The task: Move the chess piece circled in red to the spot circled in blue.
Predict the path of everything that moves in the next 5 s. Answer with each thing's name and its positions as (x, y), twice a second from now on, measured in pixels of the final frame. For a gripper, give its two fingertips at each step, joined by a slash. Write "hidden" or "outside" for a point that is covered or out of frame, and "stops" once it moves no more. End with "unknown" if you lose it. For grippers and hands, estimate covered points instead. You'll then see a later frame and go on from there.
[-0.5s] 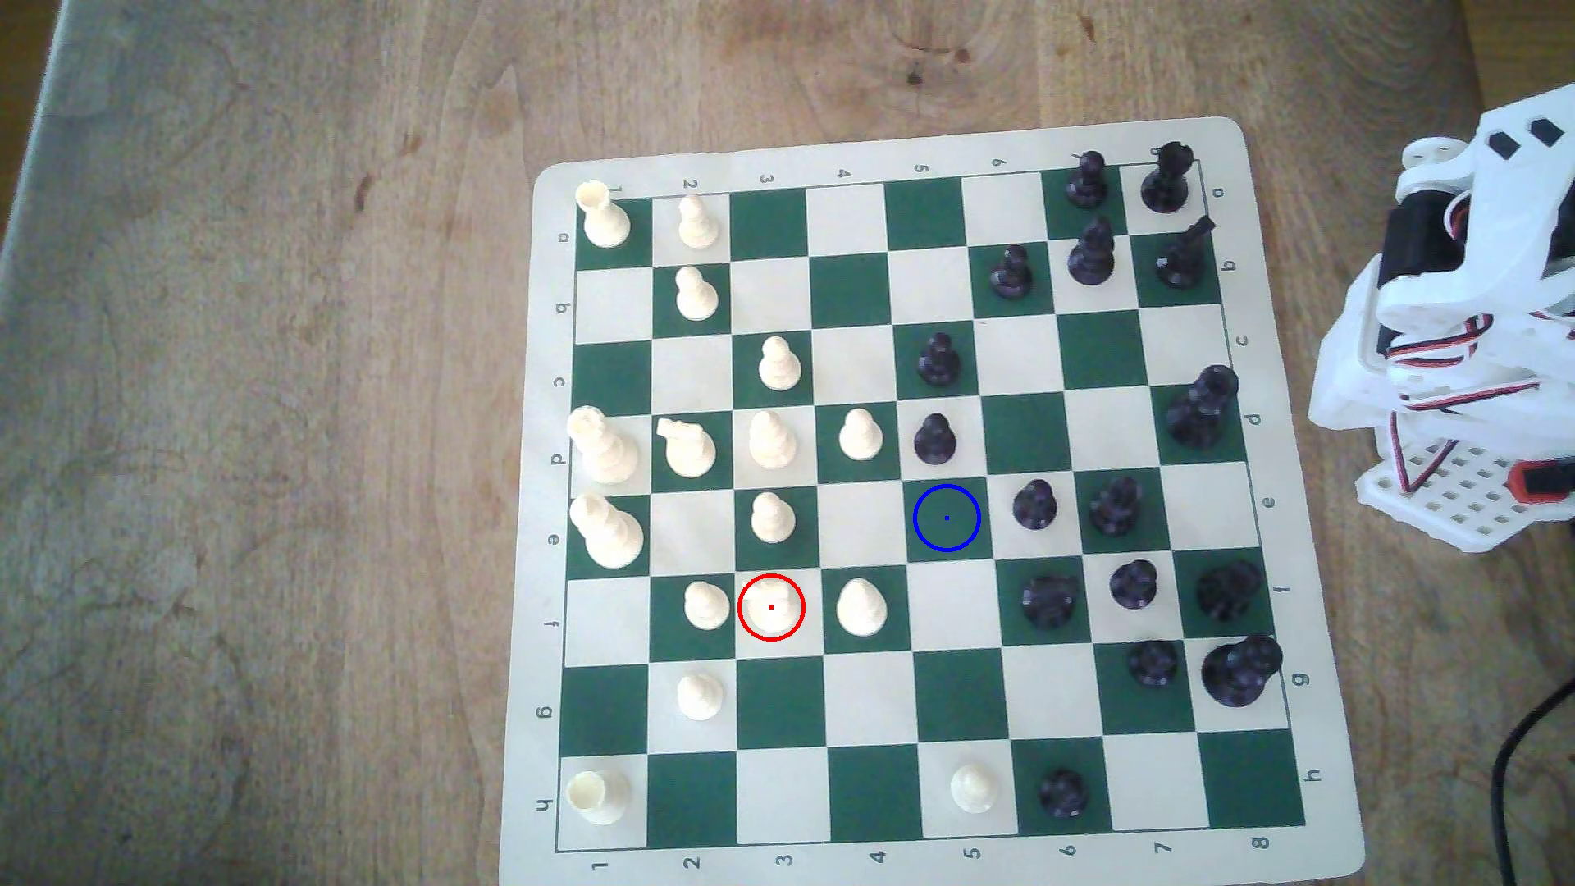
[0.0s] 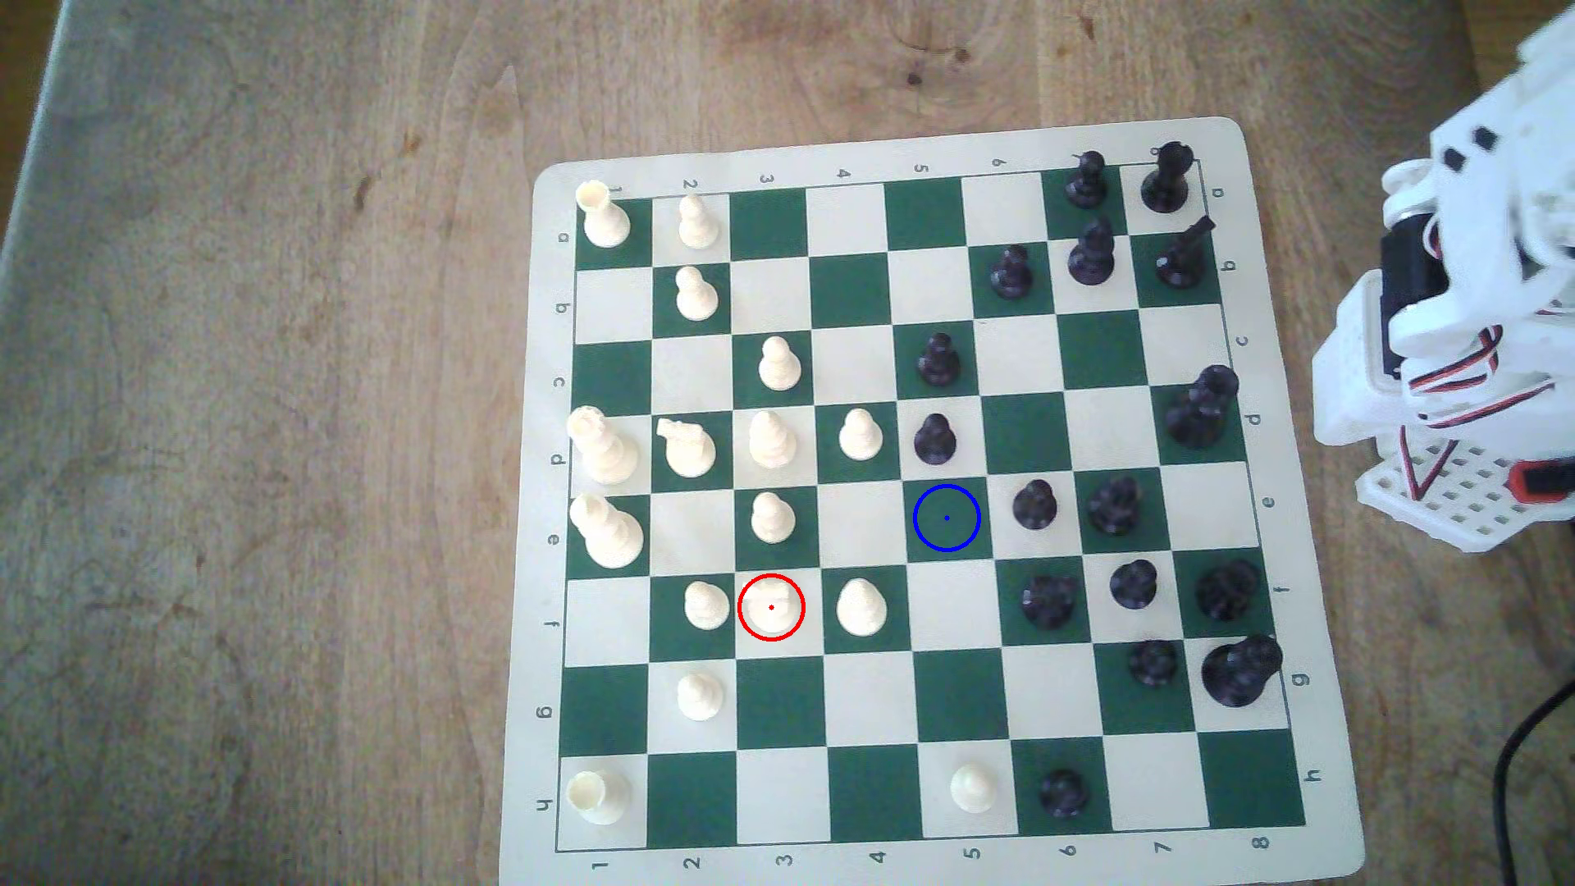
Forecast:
white chess knight: (773, 601) (773, 601) (773, 601) (773, 601) (773, 601) (773, 601) (773, 601) (769, 593) (760, 573) (849, 541) (967, 541)
gripper: outside outside (922, 292)/(922, 292) (825, 438)/(826, 450) (815, 518)/(817, 550) (777, 558)/(780, 589) (758, 580)/(760, 611) (749, 588)/(750, 598) (740, 569)/(740, 576) (838, 527)/(839, 535) (954, 531)/(956, 538)

